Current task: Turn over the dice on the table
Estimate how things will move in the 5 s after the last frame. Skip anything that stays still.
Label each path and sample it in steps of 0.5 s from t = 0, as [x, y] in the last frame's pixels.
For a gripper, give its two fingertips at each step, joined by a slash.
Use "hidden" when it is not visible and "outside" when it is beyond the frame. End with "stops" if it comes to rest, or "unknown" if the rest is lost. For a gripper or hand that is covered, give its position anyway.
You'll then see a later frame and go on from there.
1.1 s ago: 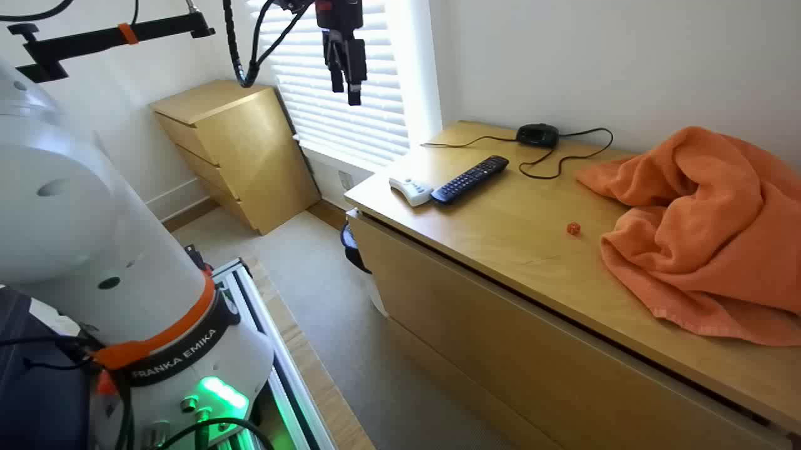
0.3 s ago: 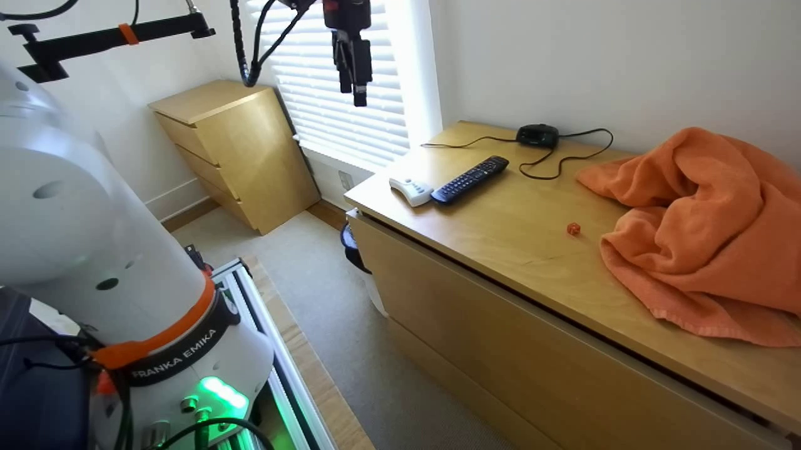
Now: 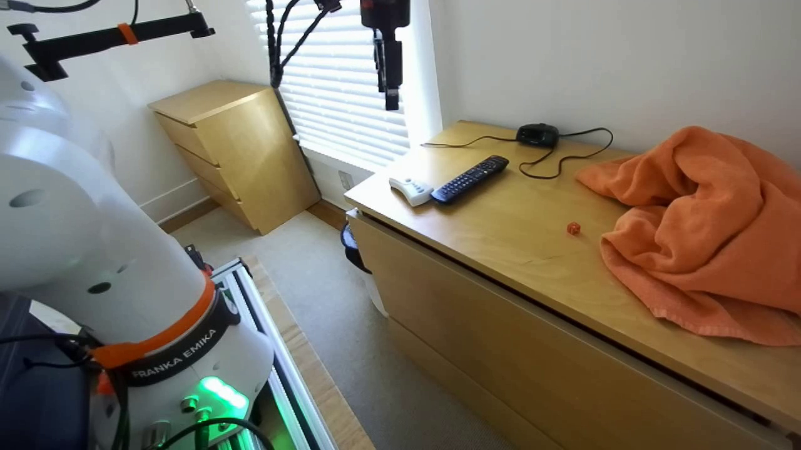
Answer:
gripper: [394, 110]/[386, 94] [463, 135]/[467, 111] [493, 186]/[512, 158] [497, 190]/[518, 162] [511, 207]/[540, 183] [538, 230]/[574, 208] [552, 237]/[589, 218] [554, 244]/[587, 225] [556, 247]/[587, 225] [558, 239]/[589, 219] [561, 240]/[590, 221]

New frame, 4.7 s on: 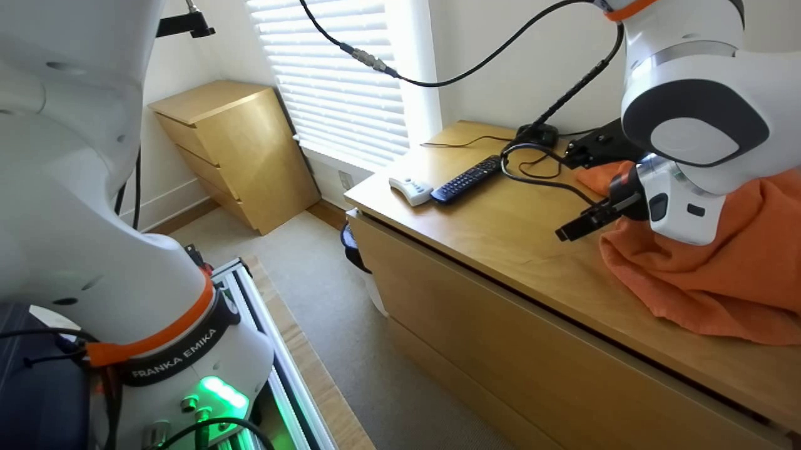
gripper: [560, 239]/[589, 220] [561, 241]/[588, 223] [569, 235]/[577, 229] [560, 225]/[566, 221] [565, 208]/[569, 204] [569, 211]/[574, 206] [573, 220]/[578, 216] [574, 221]/[578, 217] [577, 221]/[581, 217] [569, 228]/[580, 216] [561, 226]/[582, 208]

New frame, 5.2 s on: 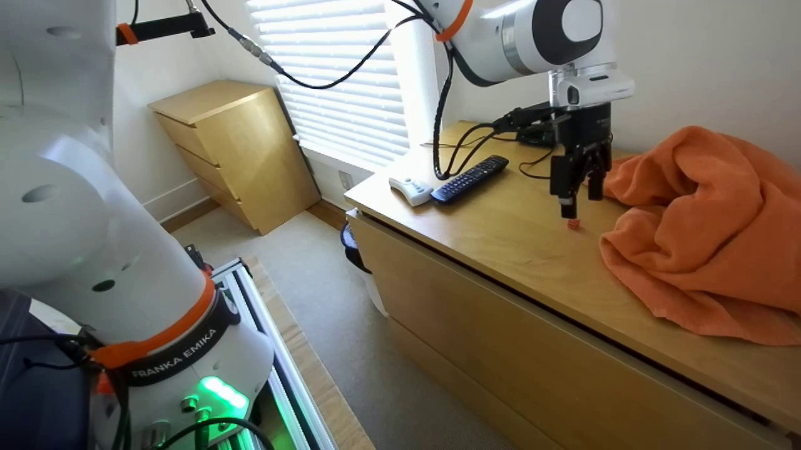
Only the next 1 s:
gripper: [571, 218]/[594, 201] [577, 201]/[602, 183] [572, 198]/[598, 176]

